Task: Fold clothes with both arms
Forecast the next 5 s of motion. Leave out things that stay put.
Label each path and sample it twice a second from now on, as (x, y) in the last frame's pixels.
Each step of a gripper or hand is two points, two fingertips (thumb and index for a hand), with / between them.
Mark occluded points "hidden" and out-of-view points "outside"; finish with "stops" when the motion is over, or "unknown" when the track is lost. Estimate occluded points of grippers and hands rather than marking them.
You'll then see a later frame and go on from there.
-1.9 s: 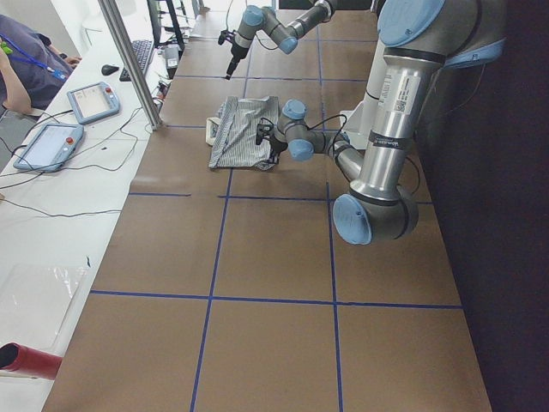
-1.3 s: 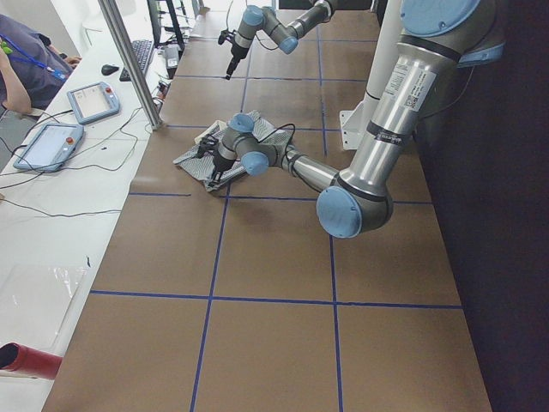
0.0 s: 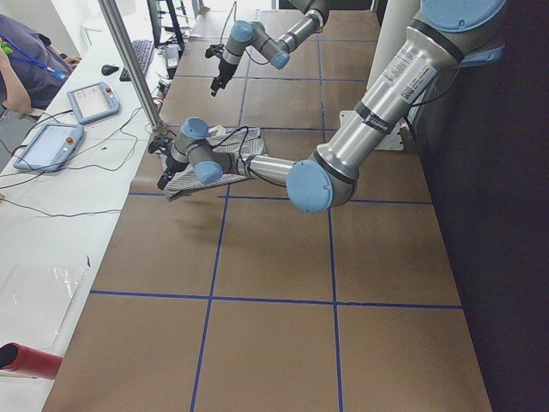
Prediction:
striped shirt: (216, 161) (216, 161) (216, 161) (216, 161) (216, 161) (220, 158) (229, 151) (239, 143) (245, 138) (248, 134) (251, 130)
green-handled white stick: (3, 45) (3, 45) (3, 45) (3, 45) (3, 45) (3, 45) (3, 45) (3, 45) (2, 47) (2, 51) (1, 55)
hand on the left: (5, 50)/(2, 45) (5, 50)/(2, 45) (5, 50)/(2, 45) (5, 50)/(2, 45) (5, 50)/(2, 45) (5, 50)/(2, 45) (5, 50)/(2, 45) (4, 50)/(2, 45) (4, 52)/(2, 47) (3, 57)/(1, 52) (3, 61)/(1, 56)
robot's right gripper: (213, 97)/(222, 90) (208, 119)/(215, 114) (210, 129)/(218, 123) (211, 131)/(219, 125) (213, 132)/(220, 126) (214, 132)/(220, 128) (217, 128)/(218, 128) (235, 120)/(235, 119) (259, 106)/(259, 106) (265, 101)/(267, 97) (284, 103)/(284, 92)

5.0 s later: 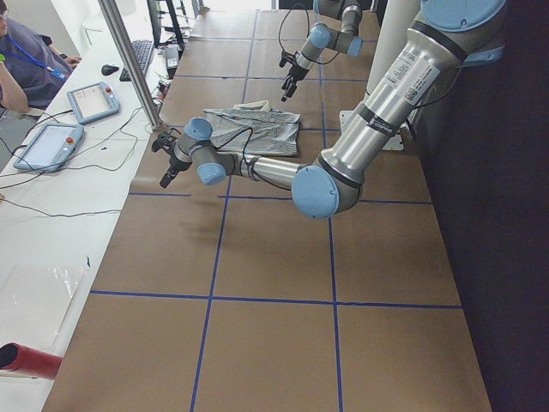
green-handled white stick: (1, 56) (19, 37) (65, 43) hidden hidden hidden hidden hidden hidden hidden hidden
hand on the left: (3, 62)/(1, 57) (25, 48)/(32, 53) (57, 59)/(62, 65) (59, 59)/(65, 65) (61, 59)/(67, 64) (62, 60)/(69, 64) (64, 61)/(71, 65) (65, 63)/(72, 66) stops
hand on the right: (75, 58)/(81, 60) (75, 58)/(81, 60) (62, 60)/(69, 70) (63, 59)/(69, 70) (64, 59)/(69, 70) (65, 59)/(69, 69) stops
robot's right gripper: (285, 104)/(285, 93) (290, 116)/(285, 105) (296, 121)/(291, 111) (299, 122)/(294, 114) (298, 122)/(294, 116) (297, 121)/(295, 117) stops

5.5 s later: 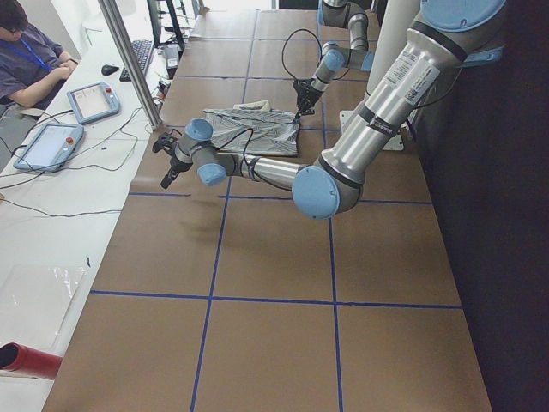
robot's right gripper: (296, 118)/(296, 118) (297, 106)/(297, 106) (303, 107)/(303, 106) (300, 106)/(297, 96) (301, 108)/(295, 96) (304, 109)/(301, 103) (300, 108)/(297, 104) (297, 111)/(294, 106) (295, 109)/(295, 109) (294, 105)/(294, 105) (296, 103)/(296, 103)

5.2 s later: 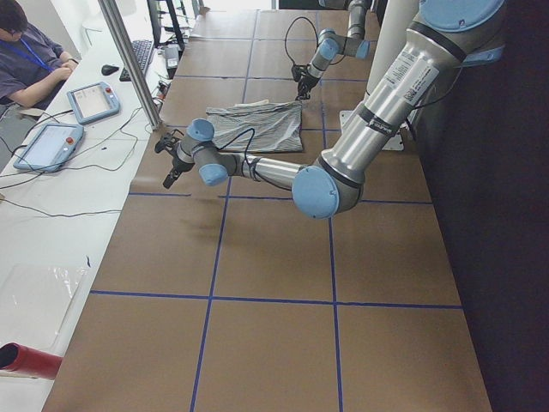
robot's right gripper: (297, 103)/(297, 103) (295, 105)/(293, 98) (283, 107)/(279, 94) (282, 111)/(278, 98) (284, 112)/(279, 98) (284, 111)/(279, 97) (280, 106)/(274, 92) (277, 101)/(272, 87) (271, 99)/(266, 85) (256, 105)/(252, 91) (255, 110)/(252, 95)

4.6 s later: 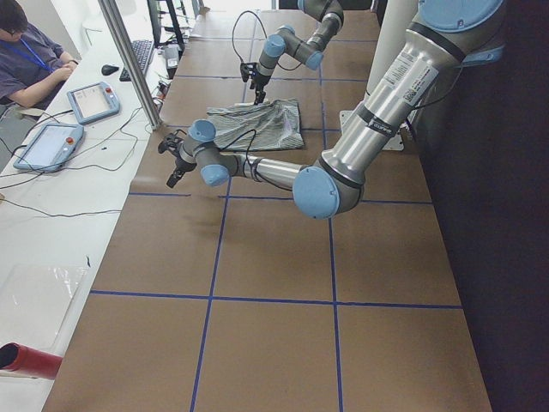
robot's right gripper: (255, 106)/(251, 92) (256, 110)/(252, 96) (257, 112)/(254, 97) (256, 110)/(252, 96) (251, 103)/(247, 88) (247, 93)/(243, 79) (241, 89)/(238, 76) (232, 92)/(230, 79) (226, 100)/(224, 87) (224, 104)/(223, 91) (225, 105)/(223, 91)

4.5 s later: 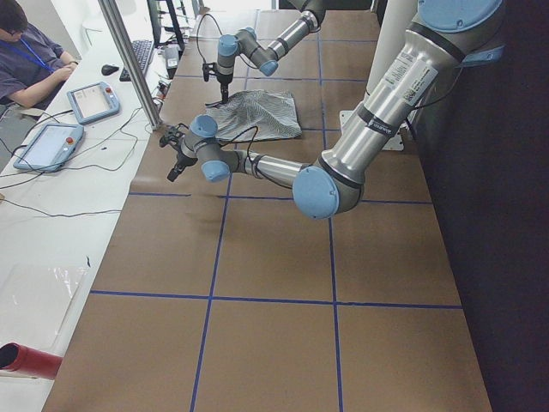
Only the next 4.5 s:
robot's left gripper: (172, 180)/(184, 166) (172, 180)/(184, 165) (172, 180)/(184, 165) (171, 177)/(184, 163) (185, 163)/(196, 147) (227, 142)/(233, 123) (270, 131)/(268, 112) (292, 132)/(288, 121) (298, 136)/(295, 127) (300, 136)/(296, 127)
robot's right gripper: (224, 104)/(223, 91) (225, 105)/(223, 91) (224, 102)/(221, 89) (221, 90)/(218, 76) (219, 82)/(217, 70) (233, 69)/(233, 61) (247, 58)/(252, 56) stops

